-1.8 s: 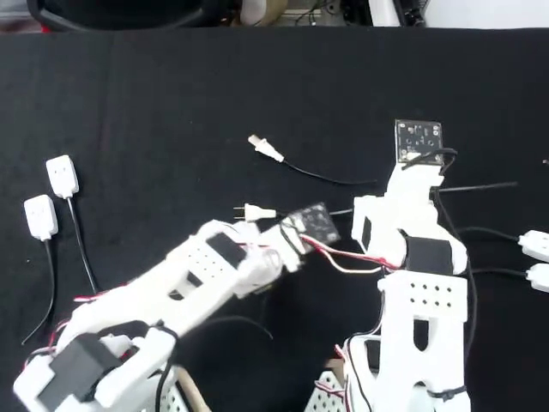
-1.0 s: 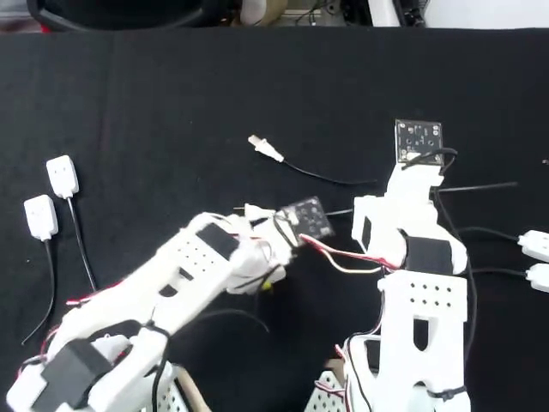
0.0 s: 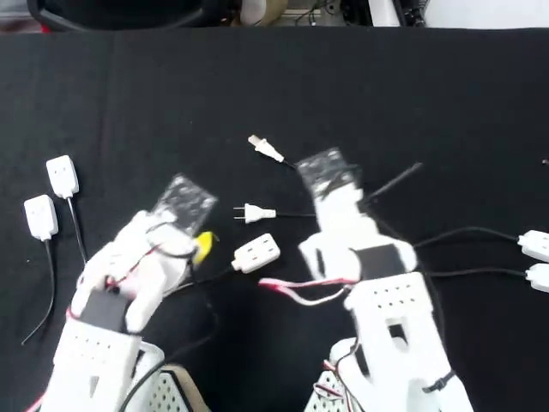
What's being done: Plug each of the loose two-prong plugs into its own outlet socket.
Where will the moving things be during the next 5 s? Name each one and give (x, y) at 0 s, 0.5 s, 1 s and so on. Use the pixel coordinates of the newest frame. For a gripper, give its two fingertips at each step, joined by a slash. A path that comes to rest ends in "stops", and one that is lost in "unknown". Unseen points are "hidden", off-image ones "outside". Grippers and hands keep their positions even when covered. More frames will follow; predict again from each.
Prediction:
white outlet socket: (256, 253) (256, 253) (256, 253) (256, 253) (256, 253) (255, 251) (257, 251) (268, 254) (279, 257) (308, 253) (413, 221)
left gripper: (211, 234)/(192, 221) (187, 227)/(171, 222) (163, 241)/(144, 237) (139, 261)/(117, 256) (130, 264)/(108, 260) stops
right gripper: (323, 237)/(335, 232) (295, 247)/(307, 240) (282, 245)/(294, 238) (273, 240)/(284, 233) (265, 242)/(276, 236) (263, 244)/(274, 237) (265, 245)/(276, 238) (277, 248)/(288, 241) (288, 251)/(299, 244) (319, 247)/(330, 241) (427, 213)/(439, 213)

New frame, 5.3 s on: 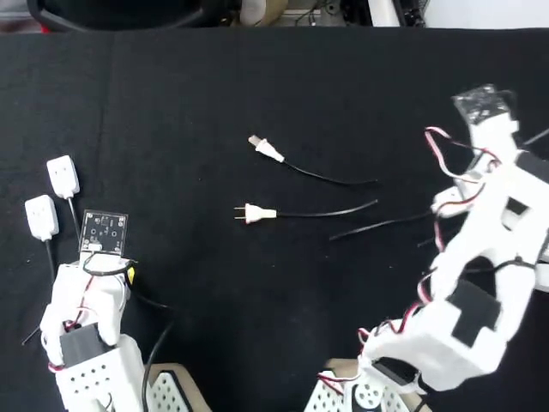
white outlet socket: (455, 200) (514, 212) (511, 217) stops
white two-prong plug: (256, 213) (256, 213) (256, 213) (256, 213) (256, 213) hidden hidden (262, 199) hidden hidden hidden
right gripper: (469, 191)/(480, 193) (529, 202)/(540, 209) (477, 170)/(493, 176) (379, 158)/(398, 158) (267, 188)/(285, 179) (254, 214)/(272, 202) (264, 201)/(280, 191) (274, 189)/(288, 180) (273, 185)/(288, 179) (268, 184)/(286, 180) (263, 183)/(283, 181)

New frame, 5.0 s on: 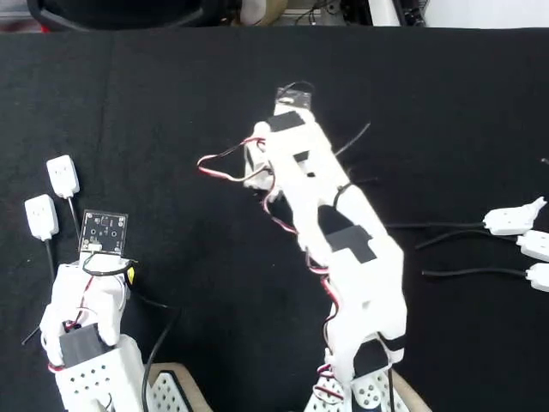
white two-prong plug: hidden hidden (280, 187) (278, 187) (270, 189) (266, 189) (263, 192) (263, 198) hidden hidden hidden
right gripper: (263, 183)/(283, 181) (270, 181)/(290, 185) (276, 179)/(295, 188) (275, 179)/(294, 188) (267, 178)/(286, 187) (263, 179)/(283, 184) (259, 182)/(280, 186) (256, 189)/(276, 192) (249, 194)/(269, 197) (244, 199)/(265, 200) (250, 202)/(271, 203)

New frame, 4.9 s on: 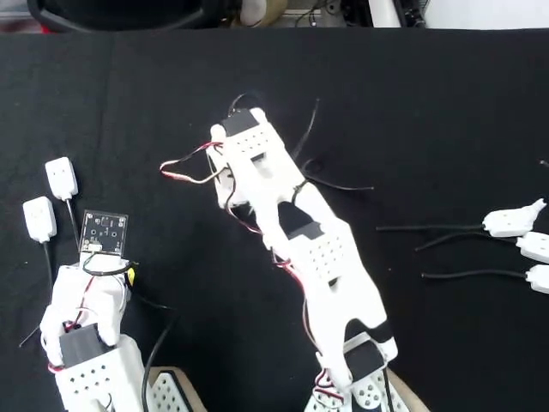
white two-prong plug: hidden (265, 212) (267, 216) (269, 216) (269, 216) (267, 216) (260, 211) (248, 200) (241, 188) (239, 190) (243, 193)
left gripper: (130, 264)/(108, 260) (130, 264)/(108, 260) (130, 264)/(108, 260) (130, 264)/(108, 260) (130, 264)/(108, 260) (130, 264)/(108, 260) (129, 264)/(110, 260) (129, 263)/(114, 259) (134, 257)/(124, 254) (156, 229)/(148, 227) (163, 222)/(157, 221)
right gripper: (248, 201)/(269, 201) (256, 208)/(276, 209) (260, 209)/(280, 211) (262, 205)/(281, 210) (261, 210)/(276, 216) (261, 211)/(274, 217) (255, 210)/(266, 213) (244, 203)/(255, 202) (235, 195)/(247, 189) stops

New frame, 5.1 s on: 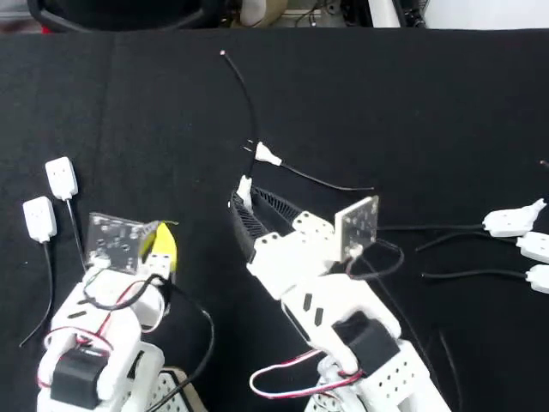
white two-prong plug: (244, 193) (237, 204) (225, 220) (216, 236) (243, 215) (254, 197) stops
left gripper: (164, 222)/(158, 221) (200, 230)/(195, 228) (211, 232)/(206, 229) (188, 215)/(184, 212) (129, 219)/(117, 216) (77, 227)/(52, 229) (49, 216)/(20, 225) (50, 203)/(21, 215) (50, 203)/(23, 214) (51, 198)/(23, 213) (58, 204)/(31, 217)
right gripper: (234, 196)/(250, 189) (226, 207)/(243, 199) (214, 224)/(231, 215) (205, 239)/(218, 229) (231, 219)/(242, 207) (243, 202)/(256, 193) stops

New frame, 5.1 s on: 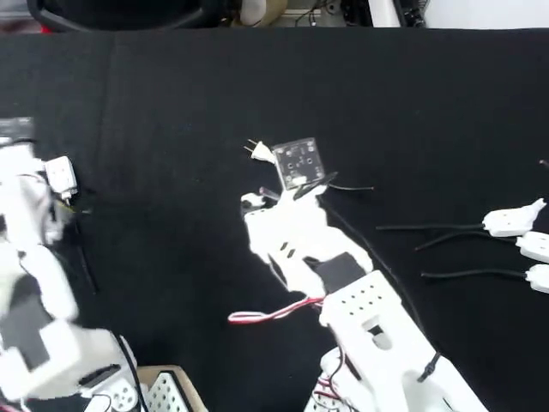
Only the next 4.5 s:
white outlet socket: (46, 223) hidden hidden hidden hidden (207, 248) (204, 243) (198, 232) (190, 220) (191, 224)
white two-prong plug: (253, 201) (312, 172) (327, 168) (329, 167) (325, 167) stops
left gripper: (60, 206)/(33, 218) (200, 266)/(183, 246) (217, 273)/(198, 254) (218, 278)/(200, 258) (224, 278)/(205, 259) (216, 270)/(199, 249) (206, 260)/(191, 239) (198, 248)/(185, 226) (190, 234)/(179, 212) (201, 241)/(184, 218)
right gripper: (243, 205)/(256, 197) (302, 174)/(316, 168) (315, 170)/(329, 166) stops

